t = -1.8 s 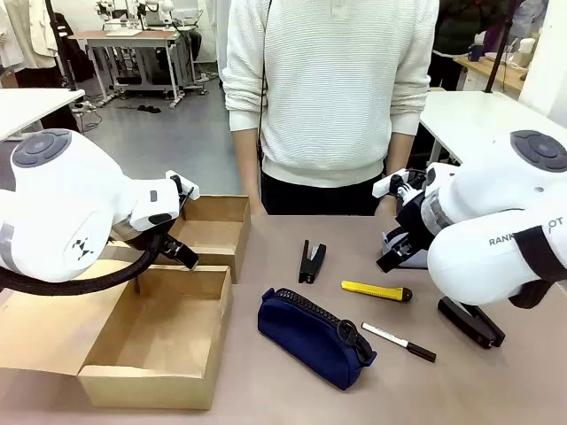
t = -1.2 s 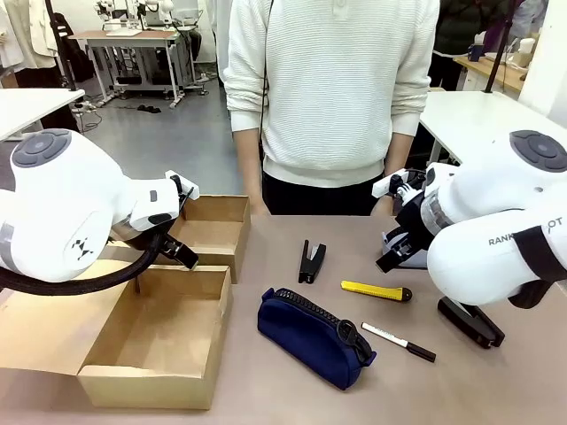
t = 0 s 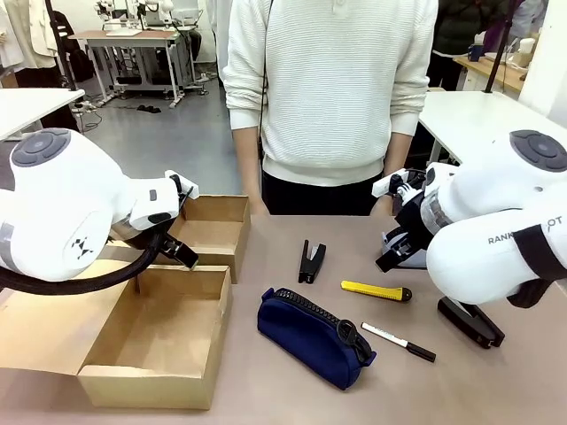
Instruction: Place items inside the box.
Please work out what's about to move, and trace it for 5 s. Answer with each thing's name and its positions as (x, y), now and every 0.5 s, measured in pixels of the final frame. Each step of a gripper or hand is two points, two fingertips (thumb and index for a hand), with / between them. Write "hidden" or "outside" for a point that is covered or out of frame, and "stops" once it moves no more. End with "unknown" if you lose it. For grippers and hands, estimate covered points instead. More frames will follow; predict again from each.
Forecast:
black stapler: (471, 320) (471, 320) (471, 320) (471, 320) (471, 320) (471, 320) (471, 320) (438, 274) (323, 197) (231, 209) (196, 229)
hand on the left: (268, 221)/(261, 236) (268, 221)/(262, 236) (268, 221)/(262, 236) (268, 221)/(262, 236) (267, 221)/(260, 236) (264, 220)/(257, 233) (258, 215)/(250, 228) (279, 203)/(276, 212) (295, 186)/(284, 200) (237, 214)/(219, 221) (205, 234)/(183, 240)
hand on the right: (369, 224)/(375, 238) (369, 223)/(374, 237) (369, 223)/(374, 237) (368, 222)/(374, 236) (368, 222)/(373, 236) (409, 258)/(430, 271) (440, 304)/(475, 321) (429, 260)/(448, 286) (326, 166)/(327, 196) (346, 195)/(349, 215) (367, 220)/(373, 234)
robot's left gripper: (197, 264)/(167, 245) (182, 228)/(147, 219) (15, 182)/(2, 204) outside outside stops
robot's right gripper: (408, 246)/(378, 267) (435, 214)/(402, 217) outside outside outside outside outside outside outside (507, 237)/(482, 203) (425, 262)/(392, 241)

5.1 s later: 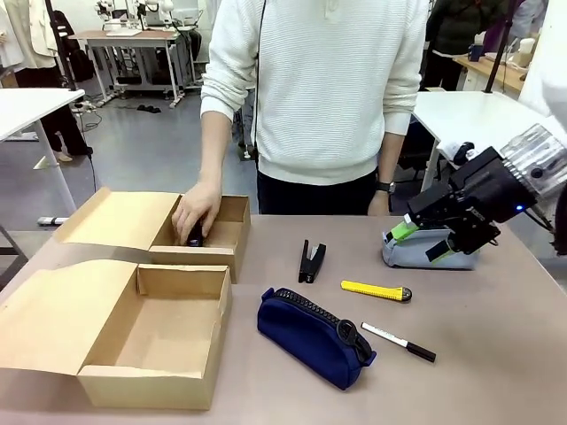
light grey pencil case: (433, 246) (433, 246) (433, 246) (433, 246) (433, 246) (433, 246) (433, 246) hidden hidden hidden (210, 185)
hand on the left: (205, 236)/(183, 243) (269, 194)/(264, 203) (234, 219)/(227, 233) (231, 221)/(224, 235) (243, 220)/(236, 235) (269, 220)/(262, 235) (273, 215)/(266, 230) (293, 189)/(285, 205) (313, 164)/(304, 181) (269, 163)/(254, 177) (208, 166)/(187, 179)
hand on the right: (367, 220)/(372, 235) (358, 221)/(363, 236) (352, 220)/(357, 235) outside outside outside (414, 215)/(433, 226) (384, 186)/(394, 203) (353, 158)/(355, 179) outside outside
robot's right gripper: (427, 259)/(394, 237) (372, 267)/(333, 249) (327, 259)/(286, 248) (331, 263)/(292, 254) (332, 273)/(296, 265) (311, 273)/(303, 271) (311, 266)/(310, 266) (318, 267)/(302, 264) (311, 273)/(294, 273) (323, 275)/(305, 275) (324, 275)/(306, 275)

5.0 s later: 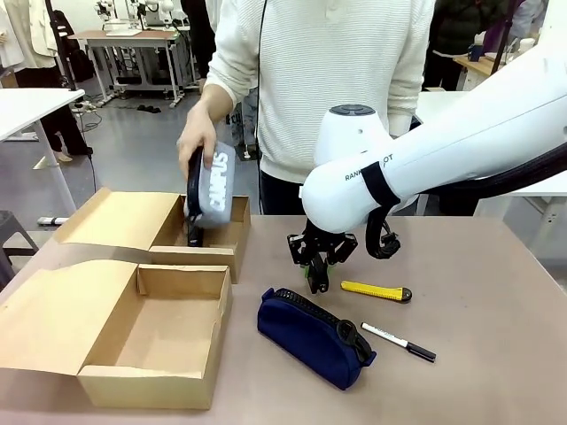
black stapler: (317, 270) (313, 255) (297, 299) (279, 311) (208, 323) (158, 333) (152, 326) (150, 330) (152, 333) (156, 337) (157, 337)
light grey pencil case: (210, 185) (222, 220) (223, 231) (224, 231) hidden hidden hidden hidden hidden hidden hidden
hand on the left: (208, 166)/(187, 179) (227, 205)/(208, 214) (233, 220)/(217, 227) (260, 178)/(256, 187) outside outside outside outside outside (262, 215)/(255, 229) (261, 212)/(254, 226)
hand on the right: outside (367, 220)/(372, 234) outside outside outside outside outside outside outside (365, 271)/(386, 288) (366, 299)/(389, 307)
robot's right gripper: (324, 275)/(306, 275) (319, 257)/(300, 255) (305, 308)/(281, 303) (295, 319)/(270, 314) (199, 320)/(173, 315) (172, 334)/(146, 330) (166, 327)/(141, 323) (163, 332)/(140, 328) (168, 336)/(136, 330) (177, 334)/(126, 325) (173, 322)/(120, 312)

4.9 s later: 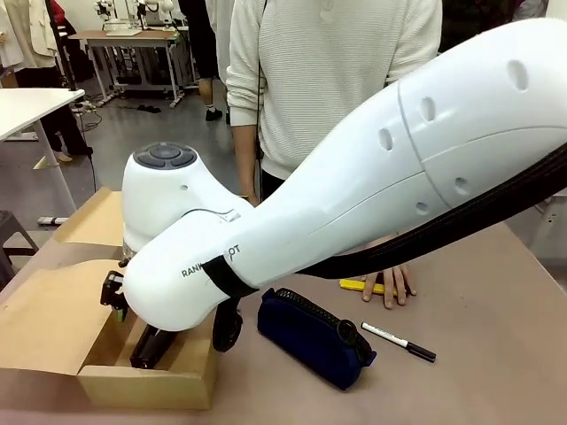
yellow utility knife: (375, 288) hidden hidden hidden hidden (186, 236) stops
hand on the left: (261, 212)/(254, 226) outside (308, 170)/(299, 183) (292, 169)/(285, 183) (276, 167)/(271, 182) (260, 166)/(258, 182) (242, 212)/(235, 228) (236, 219)/(229, 233) (238, 219)/(231, 233) (240, 219)/(233, 233) (252, 216)/(245, 231)
hand on the right: (366, 299)/(389, 307) outside (313, 172)/(315, 182) (327, 187)/(330, 199) (342, 202)/(346, 216) (356, 218)/(361, 233) (351, 217)/(356, 232) (350, 213)/(356, 226) (353, 214)/(359, 227) (355, 215)/(361, 229) (359, 216)/(364, 230)
robot's right gripper: (175, 327)/(123, 317) (171, 359)/(97, 352) (178, 391)/(97, 386) (192, 381)/(113, 367) (327, 338)/(273, 301) (327, 338)/(273, 301) (327, 338)/(273, 301) (367, 329)/(322, 287) (509, 272)/(498, 206) outside outside

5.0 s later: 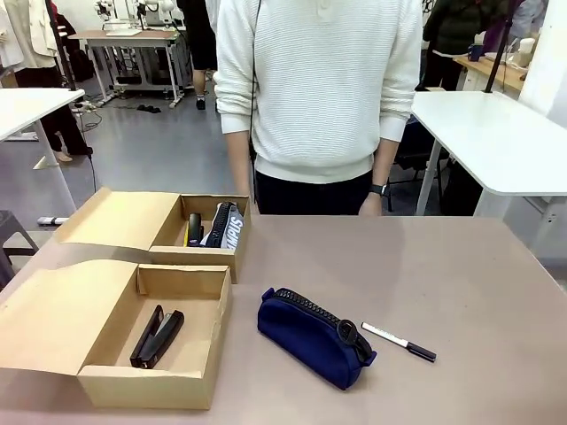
white marker with black cap: (399, 342) (399, 342) (399, 342) (374, 287) (349, 232) (298, 194) (201, 200) (180, 220) (181, 236) stops
hand on the left: (252, 216)/(245, 231) (266, 218)/(260, 232) (259, 213)/(252, 228) (274, 202)/(271, 213) (290, 190)/(291, 199) (281, 183)/(290, 194) (202, 199)/(199, 207) (198, 199)/(185, 206) (228, 196)/(211, 204) (281, 204)/(276, 213) (257, 212)/(251, 224)
hand on the right: (359, 216)/(364, 230) (352, 197)/(355, 205) (386, 313)/(408, 342) (366, 268)/(378, 287) (345, 222)/(348, 233) (313, 182)/(313, 202) outside outside outside outside outside
robot's right gripper: outside outside (564, 297)/(559, 228) outside outside (533, 290)/(509, 246) (393, 304)/(351, 300) (387, 295)/(344, 300) (339, 291)/(300, 302) (329, 314)/(294, 332) (324, 318)/(299, 331)

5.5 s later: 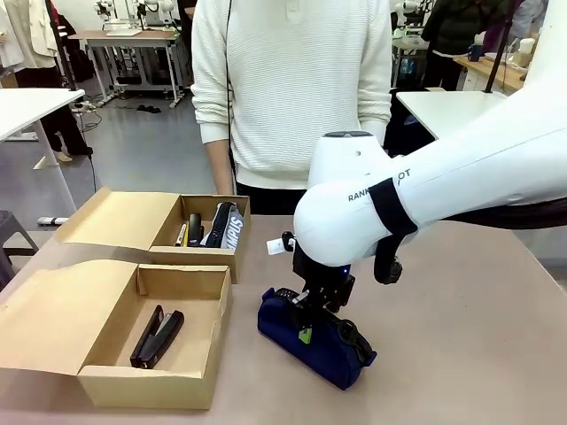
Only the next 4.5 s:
navy blue pencil case: (315, 337) (316, 332) (317, 327) (339, 325) (376, 324) (367, 334) (360, 329) (352, 325) stops
cardboard box with hinged lid: (168, 232) (168, 232) (168, 232) (167, 230) (166, 226) (190, 223) (199, 231) (198, 235) stops
hand on the left: (234, 220)/(227, 235) (229, 211)/(221, 222) (225, 201)/(215, 209) (199, 184)/(193, 195) (158, 163)/(159, 181) (203, 150)/(189, 170) (238, 171)/(224, 180) (248, 190)/(240, 193) stops
hand on the right: outside outside (268, 174)/(269, 188) (214, 187)/(211, 208) (124, 209)/(114, 243) (177, 193)/(168, 233) (218, 207)/(217, 233) (230, 225)/(233, 241) stops
robot's right gripper: (317, 336)/(314, 337) (317, 335)/(312, 337) (316, 330)/(313, 331) (339, 327)/(335, 326) (375, 320)/(370, 318) (364, 331)/(360, 329) (361, 325)/(357, 323) (351, 321)/(347, 319) stops

